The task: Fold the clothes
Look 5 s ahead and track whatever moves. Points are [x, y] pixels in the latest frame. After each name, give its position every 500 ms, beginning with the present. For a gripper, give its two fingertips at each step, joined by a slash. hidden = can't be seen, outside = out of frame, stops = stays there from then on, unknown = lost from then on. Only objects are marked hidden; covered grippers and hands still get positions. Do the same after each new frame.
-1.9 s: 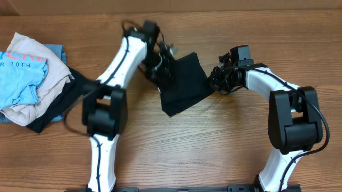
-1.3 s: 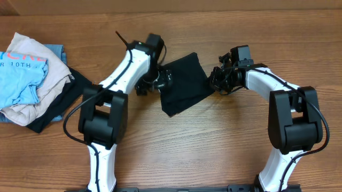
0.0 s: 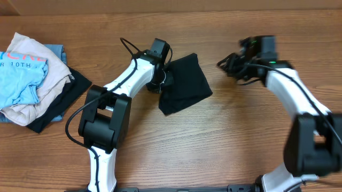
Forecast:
folded black garment: [183, 84] [168, 69] [131, 47] [67, 40] [24, 49] [15, 56] [18, 63] [18, 67] stops
robot's left gripper: [166, 86]/[167, 86] [159, 61]/[159, 61] [129, 42]/[130, 42] [57, 38]/[58, 38] [7, 46]/[8, 45] outside [2, 61]/[2, 60] [10, 98]/[24, 75] outside [20, 85]/[20, 85] outside
robot's right gripper: [218, 64]/[223, 67] [239, 55]/[256, 68] stops

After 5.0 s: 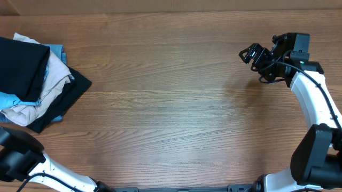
robot's left gripper: outside outside outside/[1, 39] [58, 31]/[83, 14] stops
robot's right gripper: [240, 55]/[256, 68] [240, 55]/[256, 68] [240, 55]/[256, 68] [240, 55]/[256, 68] [240, 55]/[256, 68] [240, 55]/[256, 68] [259, 39]/[280, 48] [284, 109]/[314, 103] [267, 124]/[294, 116] [258, 104]/[282, 99] [248, 104]/[272, 103]

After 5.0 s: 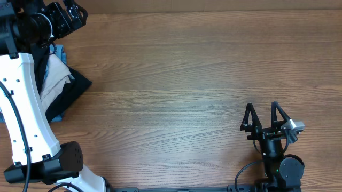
robot's left gripper: [59, 31]/[84, 14] [59, 31]/[84, 14] [59, 31]/[84, 14] [59, 31]/[84, 14] [59, 31]/[84, 14] [65, 29]/[91, 14] [85, 50]/[123, 53] [96, 109]/[128, 108] [106, 93]/[133, 95] [98, 105]/[125, 105] [90, 114]/[116, 109]
robot's right gripper: [248, 104]/[272, 103] [241, 109]/[269, 107] [240, 111]/[269, 105] [242, 109]/[271, 106] stops

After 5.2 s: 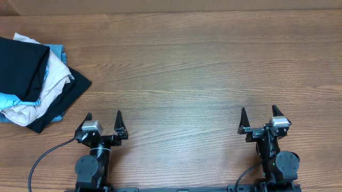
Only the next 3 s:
robot's left gripper: [90, 115]/[117, 111] [96, 113]/[125, 114] stops

